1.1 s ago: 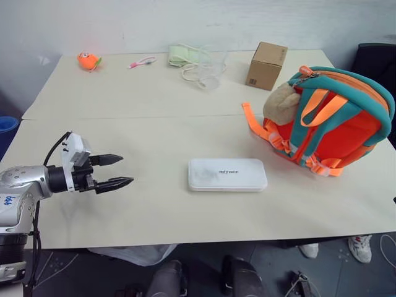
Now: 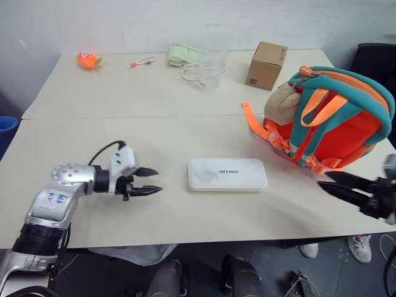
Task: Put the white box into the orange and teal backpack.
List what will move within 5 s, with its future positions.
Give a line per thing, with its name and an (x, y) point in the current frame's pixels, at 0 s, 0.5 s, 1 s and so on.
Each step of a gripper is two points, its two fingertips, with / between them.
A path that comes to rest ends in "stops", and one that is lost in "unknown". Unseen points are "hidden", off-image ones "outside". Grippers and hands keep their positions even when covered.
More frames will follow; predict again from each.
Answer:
white box: (228, 174) (228, 174) (226, 173) (224, 171) (218, 164) (196, 139) (194, 121) (203, 111) (218, 101) (234, 100) (254, 133)
orange and teal backpack: (329, 118) (329, 118) (329, 118) (329, 118) (329, 118) (329, 118) (326, 115) (321, 132) (320, 153) (319, 170) (322, 168)
beige plush keychain: (282, 104) (282, 104) (282, 104) (282, 104) (282, 104) (282, 104) (280, 100) (278, 120) (280, 144) (282, 164) (283, 167)
left gripper: (163, 189)/(159, 173) (180, 180)/(178, 177) (191, 174)/(191, 178) (203, 170)/(201, 175) (207, 163)/(204, 169) (183, 142)/(181, 147) (181, 124)/(179, 130) (187, 118)/(185, 123) (197, 111)/(194, 117) (210, 113)/(206, 116) (234, 143)/(232, 136)
right gripper: (317, 182)/(325, 173) (280, 177)/(283, 176) (268, 175)/(270, 177) (264, 177)/(265, 180) (270, 173)/(276, 175) (321, 144)/(346, 139) (282, 131)/(297, 129) (289, 156)/(304, 149) (300, 188)/(316, 174) (308, 215)/(325, 196) (306, 215)/(323, 196)

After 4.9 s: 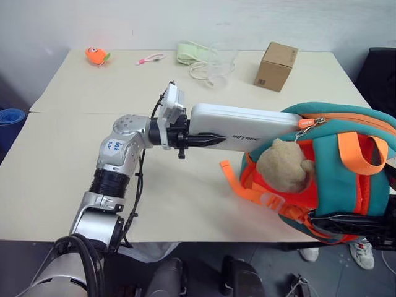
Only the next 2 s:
white box: (248, 129) (280, 150) hidden hidden hidden
orange and teal backpack: (322, 170) (321, 161) (304, 160) (311, 154) (311, 155)
beige plush keychain: (284, 166) (280, 170) (269, 165) (273, 149) (272, 147)
left gripper: (226, 138)/(223, 132) (266, 163)/(267, 152) (236, 150)/(233, 125) (275, 168)/(267, 134) (265, 153)/(261, 140)
right gripper: (309, 220)/(325, 199) (293, 199)/(311, 182) (283, 199)/(300, 184) (282, 186)/(299, 173) (282, 188)/(299, 174)

